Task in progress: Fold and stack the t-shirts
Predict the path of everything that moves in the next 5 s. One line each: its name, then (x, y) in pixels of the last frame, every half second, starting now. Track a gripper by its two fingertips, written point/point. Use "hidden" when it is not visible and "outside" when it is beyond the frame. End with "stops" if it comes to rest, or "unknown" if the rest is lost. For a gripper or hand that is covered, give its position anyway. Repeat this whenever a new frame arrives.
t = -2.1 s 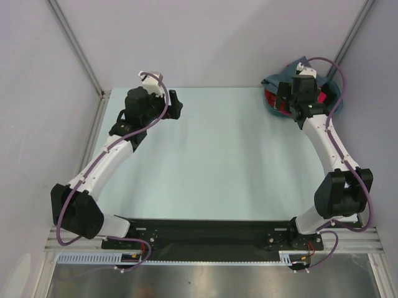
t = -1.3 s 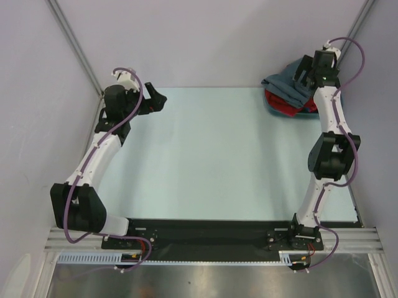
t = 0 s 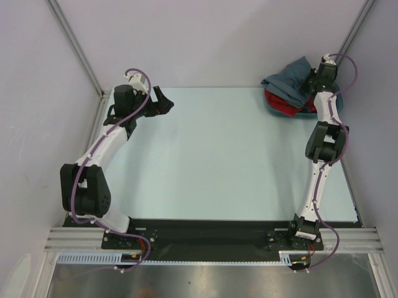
grey-blue t-shirt: (290, 84) (288, 83) (287, 91) (277, 113) (259, 138) (242, 159) (231, 159) stops
robot's left gripper: (157, 106)/(173, 104) (160, 102)/(176, 101) (168, 102)/(185, 103) (165, 102)/(183, 104) (165, 107)/(182, 111) (170, 112)/(186, 117) (164, 119)/(181, 122) (181, 125)/(197, 128) (208, 138)/(225, 140) (222, 146)/(233, 149) (225, 147)/(225, 147)
robot's right gripper: (301, 85)/(301, 85) (292, 74)/(292, 74) (296, 54)/(296, 54) (316, 64)/(316, 64) (306, 92)/(307, 92) (230, 130)/(230, 130) (183, 134)/(187, 133) (242, 117)/(261, 117) (259, 117)/(279, 120) (256, 122)/(276, 124) (256, 123)/(276, 126)

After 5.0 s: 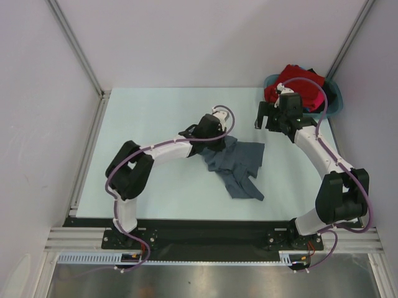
grey-blue t-shirt: (233, 161) (235, 164) (220, 168) (210, 171) (210, 172) (210, 172) (210, 172) (211, 171) (216, 170) (221, 169) (217, 169)
robot's left gripper: (225, 146)/(225, 146) (210, 141)/(210, 141) (178, 159)/(178, 159) (164, 159)/(168, 159) (174, 161)/(174, 161) (173, 161)/(188, 161) (177, 164)/(189, 164) (183, 166)/(183, 166) (176, 160)/(176, 160) (170, 158)/(171, 158) (161, 154)/(180, 154)
robot's right gripper: (256, 123)/(276, 126) (258, 125)/(278, 127) (249, 143)/(269, 145) (237, 160)/(252, 164) (232, 162)/(232, 162) (238, 147)/(252, 149) (238, 165)/(247, 167) (242, 162)/(242, 162) (275, 146)/(275, 146) (278, 148)/(278, 148) (254, 128)/(254, 128)

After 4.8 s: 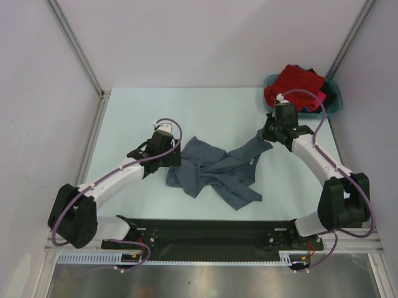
grey-blue t-shirt: (218, 169) (217, 168) (217, 168) (217, 168) (217, 168) (217, 168) (217, 168) (217, 168) (216, 167) (214, 161) (215, 163)
robot's left gripper: (161, 158)/(178, 159) (177, 144)/(196, 145) (186, 132)/(204, 133) (191, 134)/(207, 135) (193, 137)/(209, 137) (195, 138)/(208, 138) (199, 138)/(209, 138) (199, 143)/(210, 145) (190, 142)/(193, 142) (184, 133)/(184, 133) (170, 120)/(170, 120)
robot's right gripper: (261, 135)/(261, 135) (243, 120)/(245, 120) (251, 130)/(260, 133) (255, 137)/(263, 140) (255, 140)/(255, 140) (258, 129)/(258, 129) (259, 128)/(259, 128) (260, 129)/(260, 129) (260, 129)/(260, 129) (265, 120)/(265, 120) (273, 107)/(273, 107)

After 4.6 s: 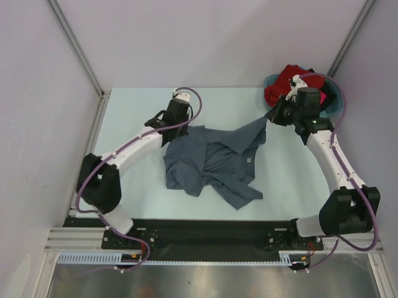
grey-blue t-shirt: (214, 159) (215, 164) (216, 170) (218, 176) (212, 181) (210, 184) (210, 184) (210, 184) (210, 184) (209, 182) (210, 181)
robot's left gripper: (181, 127)/(181, 127) (165, 118)/(165, 118) (145, 125)/(145, 125) (146, 152)/(146, 152) (176, 151)/(176, 151) (169, 138)/(187, 139) (200, 149)/(218, 154) (184, 161)/(202, 167) (186, 162)/(194, 165) (186, 162)/(186, 162) (175, 153)/(179, 153)
robot's right gripper: (267, 115)/(267, 115) (277, 103)/(277, 103) (307, 95)/(307, 95) (330, 99)/(330, 99) (266, 113)/(266, 113) (258, 115)/(258, 115) (260, 113)/(260, 113) (260, 114)/(260, 114) (261, 114)/(261, 114) (262, 114)/(262, 114) (273, 113)/(273, 113)

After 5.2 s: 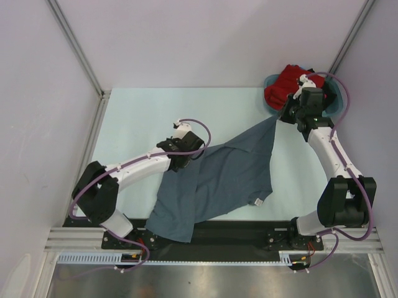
robot's left gripper: (169, 155)/(169, 155) (181, 155)/(187, 156) (198, 168)/(203, 170) (195, 167)/(195, 167) (178, 159)/(178, 159) (136, 154)/(136, 154) (116, 158)/(132, 142) (158, 148)/(179, 145) (157, 154)/(176, 158) (159, 157)/(178, 164) (160, 163)/(174, 174)

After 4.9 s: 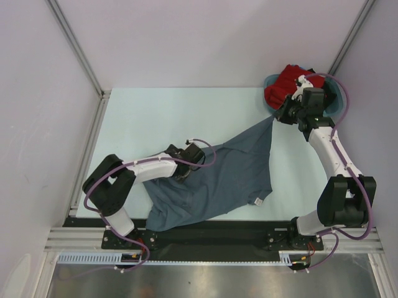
grey-blue t-shirt: (208, 178) (208, 179) (208, 179) (208, 179) (207, 175) (207, 168) (208, 166) (199, 169) (187, 180) (201, 213) (218, 208)
robot's left gripper: (160, 163)/(175, 174) (155, 158)/(168, 167) (157, 156)/(164, 160) (158, 154)/(162, 156) (160, 151)/(160, 151) (153, 123)/(153, 123) (146, 125)/(146, 125) (145, 129)/(145, 129) (66, 148)/(66, 148) (60, 202)/(60, 204) (155, 134)/(155, 136)
robot's right gripper: (274, 114)/(274, 114) (274, 115)/(274, 115) (273, 116)/(273, 116) (273, 116)/(273, 116) (273, 116)/(273, 116) (277, 107)/(277, 107) (294, 101)/(294, 101) (316, 114)/(316, 114) (364, 116)/(364, 116) (385, 115)/(385, 115) (318, 82)/(318, 82)

